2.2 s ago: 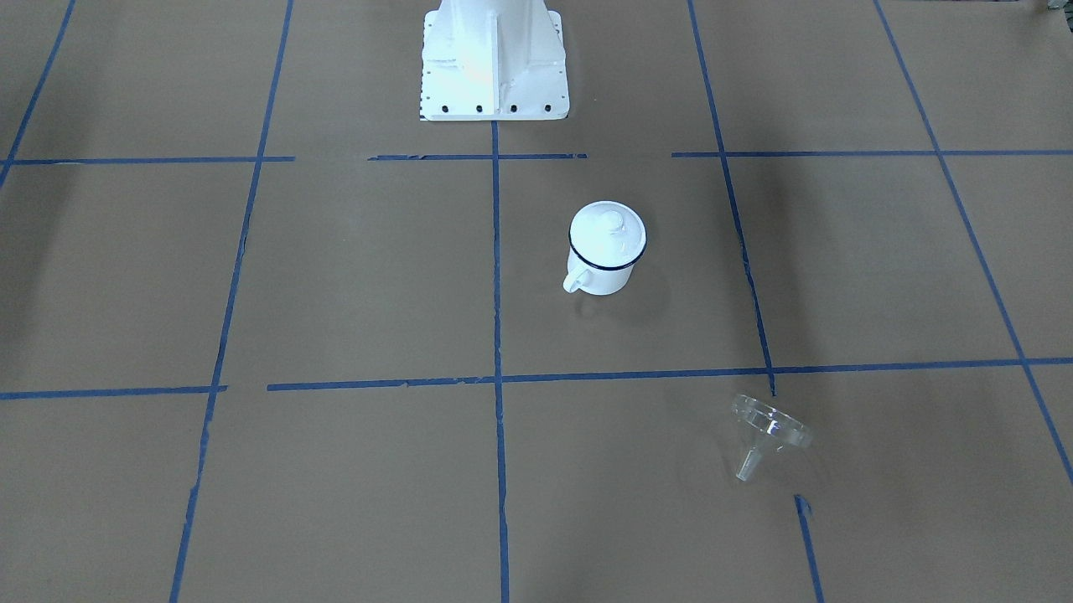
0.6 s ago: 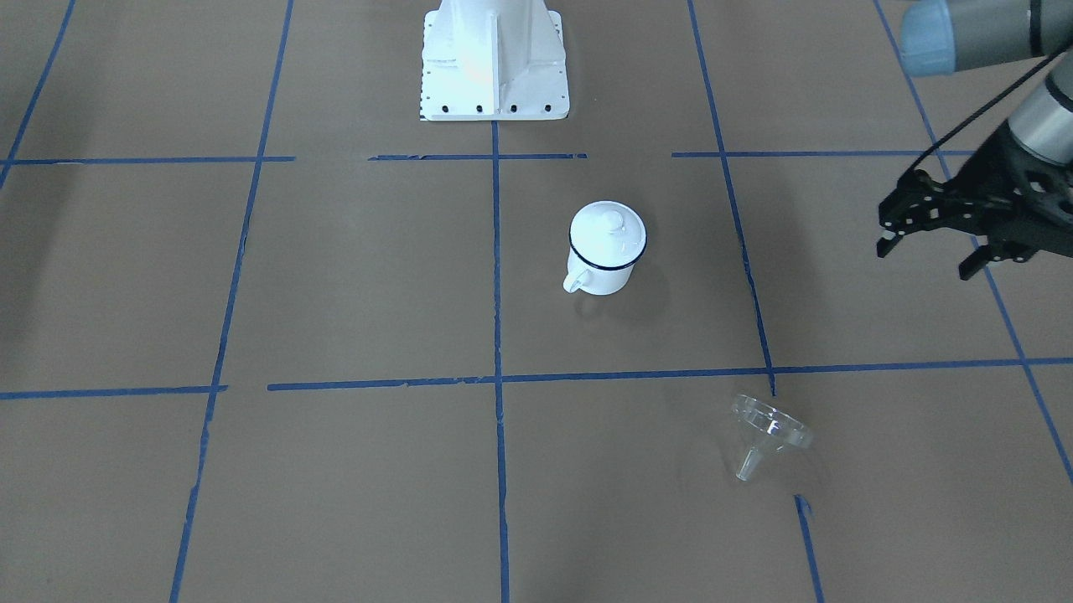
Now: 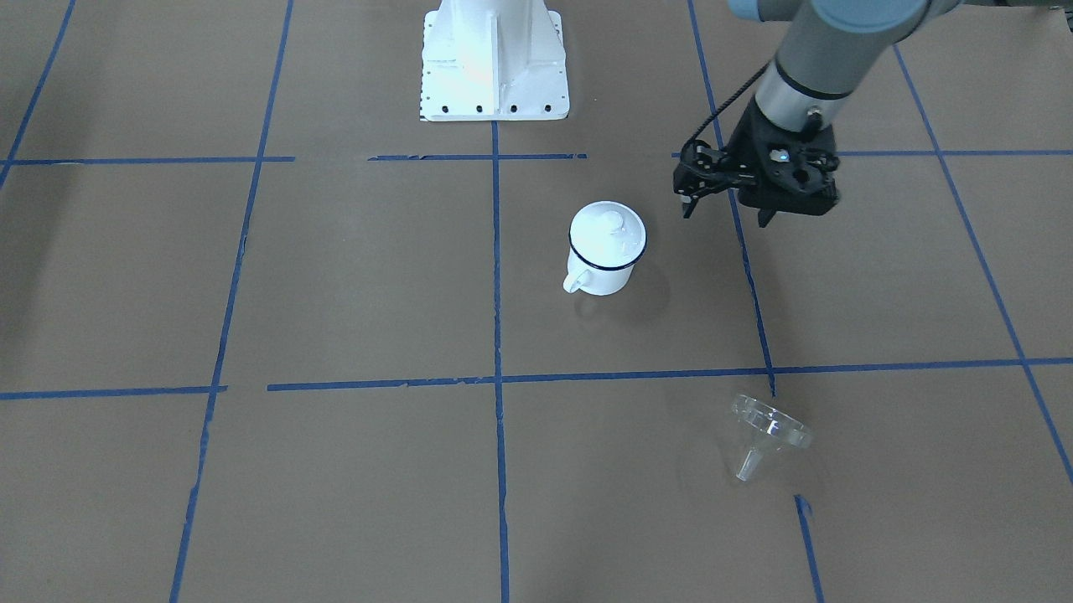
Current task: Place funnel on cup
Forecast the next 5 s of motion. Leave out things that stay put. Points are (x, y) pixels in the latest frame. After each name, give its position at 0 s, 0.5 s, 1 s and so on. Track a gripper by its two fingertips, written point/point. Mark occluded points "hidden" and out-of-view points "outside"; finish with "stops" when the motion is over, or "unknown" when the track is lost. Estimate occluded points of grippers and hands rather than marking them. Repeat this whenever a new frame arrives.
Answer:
white round lid: (607, 230) (607, 231) (607, 232) (607, 233) (606, 234) (606, 234) (610, 230) (622, 220) (679, 210) (711, 220) (713, 238)
robot's left gripper: (759, 224)/(689, 214) (668, 206)/(604, 208) (644, 220)/(588, 223) (631, 225)/(596, 227) (628, 225)/(597, 227) (623, 224)/(594, 225) (618, 221)/(595, 221) (627, 208)/(604, 208) (693, 194)/(667, 194) (741, 207)/(718, 205) (724, 232)/(703, 232)

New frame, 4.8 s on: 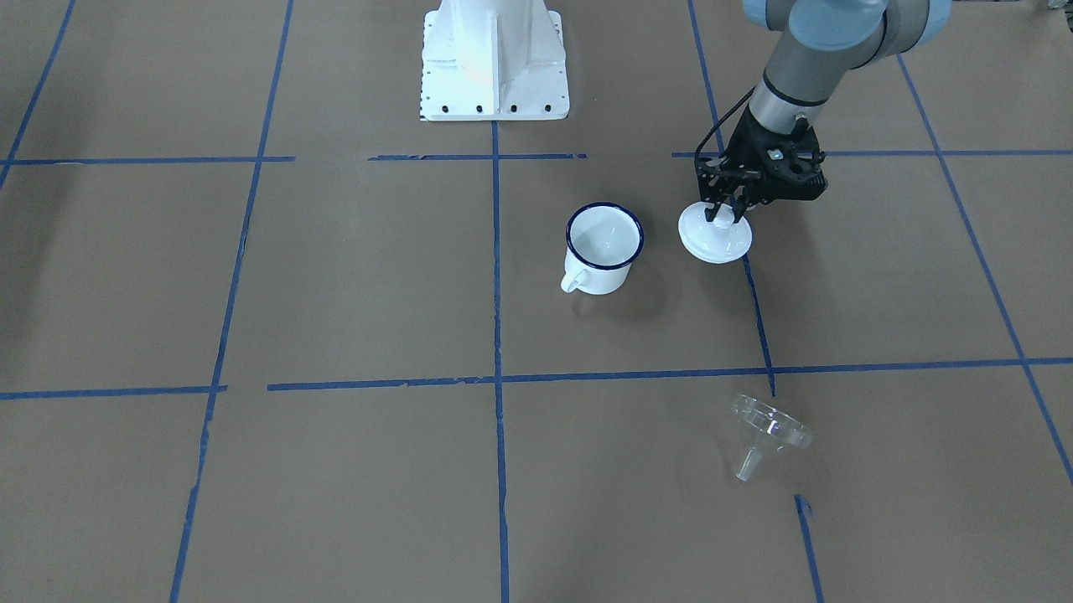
white round lid: (714, 231) (712, 246) (709, 260) stops
clear funnel: (768, 432) (768, 432) (768, 432) (768, 432) (768, 432) (768, 432) (768, 432) (768, 430) (768, 428) (768, 423) (768, 384)
robot's left gripper: (730, 220)/(709, 219) (724, 247)/(703, 246) (737, 253)/(692, 252) (754, 268)/(696, 268) (760, 316)/(710, 328) (775, 365)/(737, 382) (772, 407)/(743, 430) (763, 420)/(742, 437) (753, 430)/(748, 435) (749, 432)/(748, 433) (748, 413)/(747, 414)

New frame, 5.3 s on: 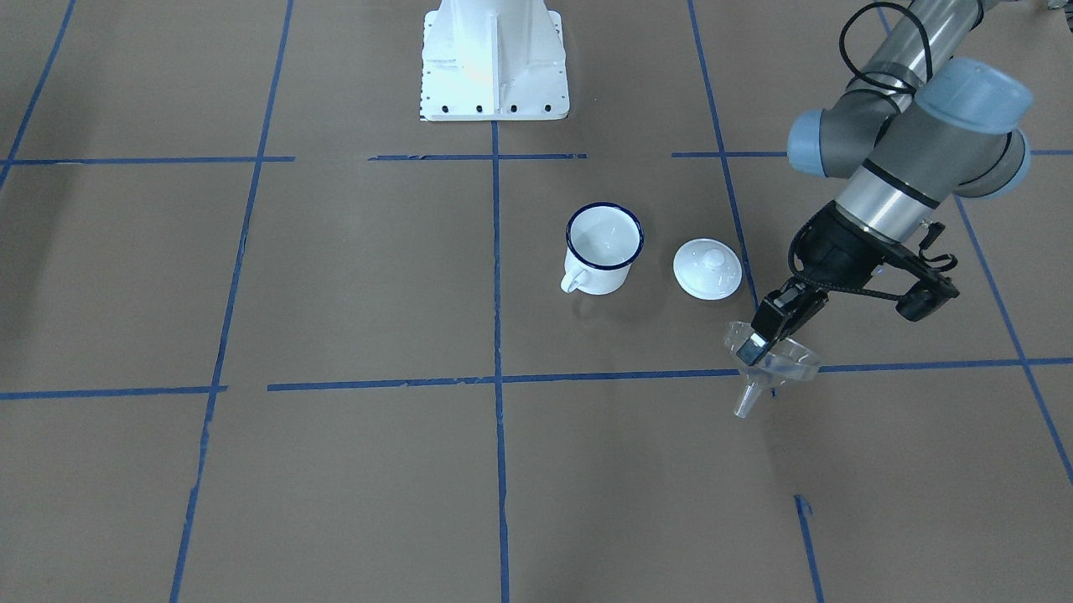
clear funnel: (768, 360) (754, 288) (723, 232) (658, 209) (627, 208) (614, 220) (607, 226) stops
robot's left gripper: (746, 364)/(745, 365) (742, 277)/(739, 278) (667, 221)/(664, 221) (596, 198)/(593, 198) (576, 210)/(573, 211) (584, 212)/(569, 214) (611, 217)/(548, 218) (694, 262)/(624, 260) (959, 299)/(878, 289) outside/(1071, 291) outside

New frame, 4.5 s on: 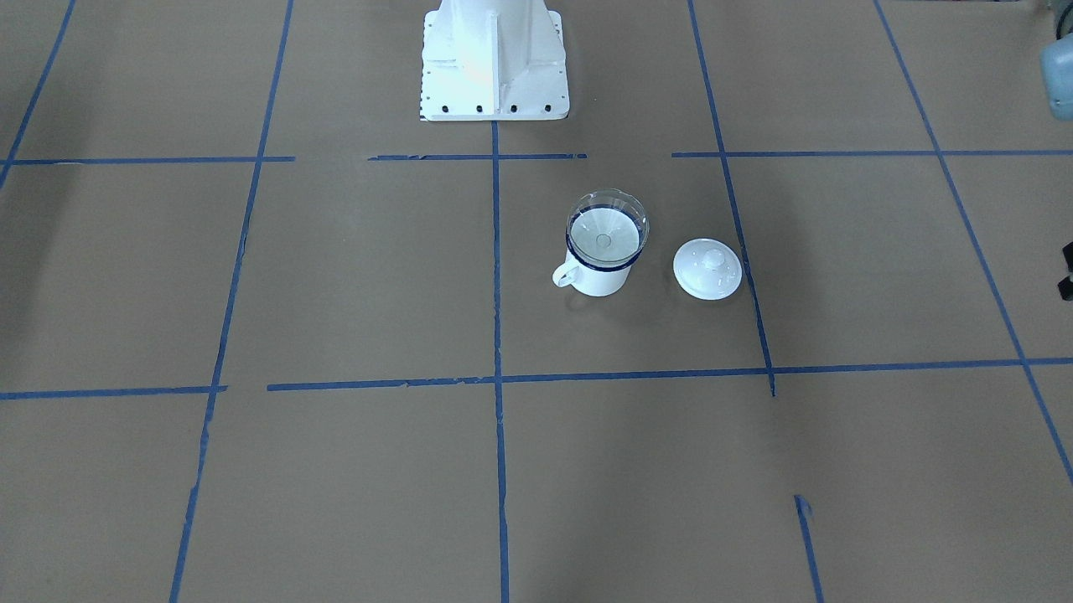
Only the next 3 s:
robot's left gripper: outside/(1064, 293) outside outside outside stops

